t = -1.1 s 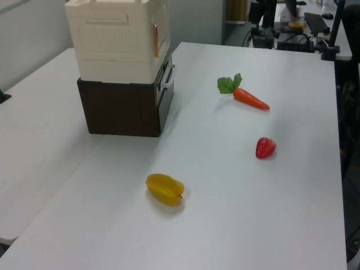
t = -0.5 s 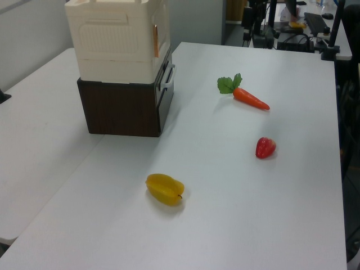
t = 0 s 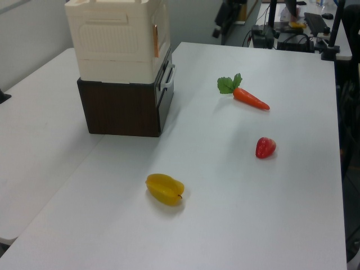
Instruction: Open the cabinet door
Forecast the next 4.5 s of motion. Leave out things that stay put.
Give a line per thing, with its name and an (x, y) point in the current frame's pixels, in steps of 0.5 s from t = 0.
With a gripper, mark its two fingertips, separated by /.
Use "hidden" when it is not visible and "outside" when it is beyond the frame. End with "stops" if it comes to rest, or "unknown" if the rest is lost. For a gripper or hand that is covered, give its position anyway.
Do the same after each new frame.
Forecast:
cream cabinet door with copper handle: (161, 29) (161, 29) (161, 29) (158, 30) (160, 30) (176, 30) (186, 28) (191, 26) (193, 25) (195, 24)
gripper: (223, 36)/(215, 38) (181, 39)/(173, 43) (165, 40)/(159, 46) (153, 45)/(150, 48) (155, 47)/(154, 49) (185, 46)/(184, 48) (245, 43)/(241, 48) (259, 40)/(250, 50) (265, 31)/(256, 41) (266, 31)/(257, 40)

